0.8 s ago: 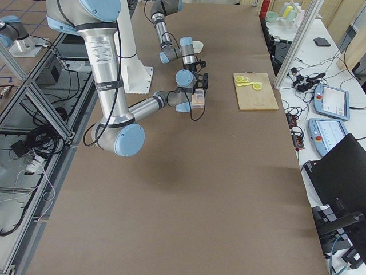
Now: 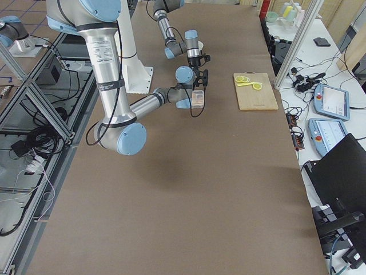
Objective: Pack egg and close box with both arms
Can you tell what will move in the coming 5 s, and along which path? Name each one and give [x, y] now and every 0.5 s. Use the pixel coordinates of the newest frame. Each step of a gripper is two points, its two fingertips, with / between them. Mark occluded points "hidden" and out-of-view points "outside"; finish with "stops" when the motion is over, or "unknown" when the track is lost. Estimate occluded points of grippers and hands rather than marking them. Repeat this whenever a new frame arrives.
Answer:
robot's left gripper: [195, 84]/[195, 84] [198, 77]/[199, 77] [206, 65]/[208, 65] [212, 43]/[213, 45] [214, 17]/[212, 22] outside/[210, 5] outside outside outside outside outside
robot's right gripper: [194, 78]/[194, 82] [194, 67]/[193, 79] [202, 70]/[199, 84] [217, 91]/[215, 104] [223, 121]/[225, 135] [209, 155]/[214, 173] [188, 177]/[191, 197] [180, 184]/[182, 204] stops

